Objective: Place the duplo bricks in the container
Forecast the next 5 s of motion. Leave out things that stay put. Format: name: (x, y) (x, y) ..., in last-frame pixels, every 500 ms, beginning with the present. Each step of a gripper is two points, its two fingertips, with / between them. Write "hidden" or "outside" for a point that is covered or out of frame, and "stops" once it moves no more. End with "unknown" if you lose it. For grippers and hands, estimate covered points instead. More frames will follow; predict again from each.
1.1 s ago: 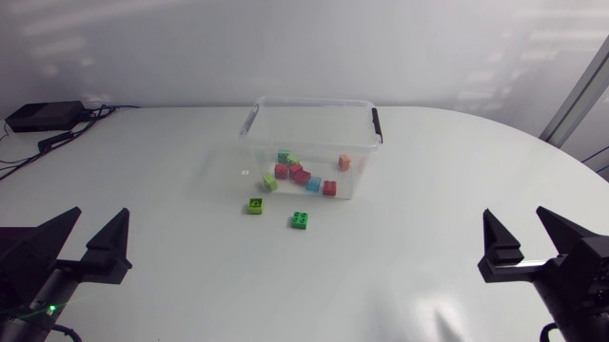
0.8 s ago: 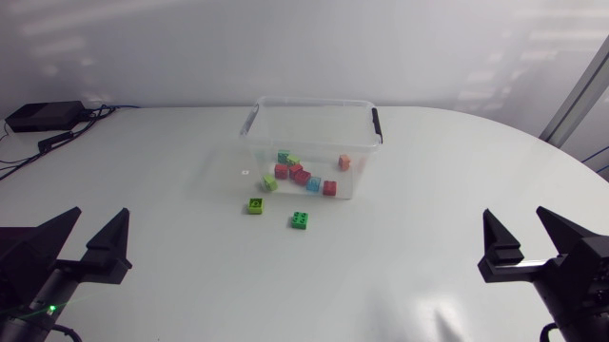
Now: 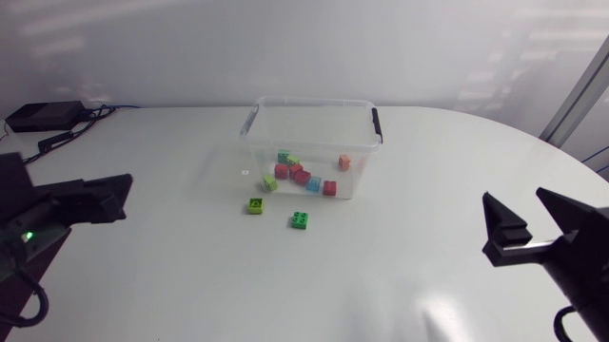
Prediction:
lime green duplo brick: (255, 206) (255, 206) (255, 206) (247, 197) (240, 187) (235, 181) hidden hidden hidden hidden (276, 156)
dark green duplo brick: (300, 220) (300, 220) (300, 220) (300, 220) (300, 220) (300, 220) (300, 220) (301, 220) (309, 205) (330, 166) (351, 122)
robot's left gripper: (89, 190)/(139, 185) (203, 206)/(240, 211) (234, 203)/(268, 212) (239, 208)/(268, 216) (251, 206)/(262, 209) (219, 149)/(233, 151) (211, 102)/(226, 105) (212, 92)/(227, 95) (212, 85)/(228, 87) (263, 82)/(277, 85) (264, 110)/(295, 117)
robot's right gripper: (480, 197)/(537, 193) (459, 196)/(514, 193) (414, 207)/(461, 204) (379, 210)/(422, 206) (363, 208)/(389, 205) (311, 214)/(349, 207) (283, 222)/(322, 218) (289, 224)/(317, 222) (299, 221)/(312, 220) (324, 163)/(340, 164) (345, 107)/(361, 110)

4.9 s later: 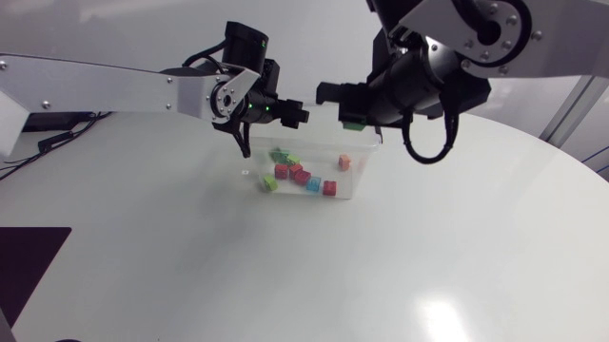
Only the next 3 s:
dark green duplo brick: (354, 121) (340, 125) (318, 163) stops
robot's left gripper: (270, 113)/(296, 119) (211, 70)/(255, 75) (115, 67)/(170, 74) (17, 96)/(87, 103) outside/(50, 135) (20, 175)/(88, 181) (69, 205)/(125, 209)
robot's right gripper: (345, 120)/(362, 122) (333, 125)/(348, 126) (340, 105)/(382, 105) (436, 85)/(494, 85) (512, 118)/(583, 120) (511, 164)/(578, 166) (486, 202)/(543, 203)

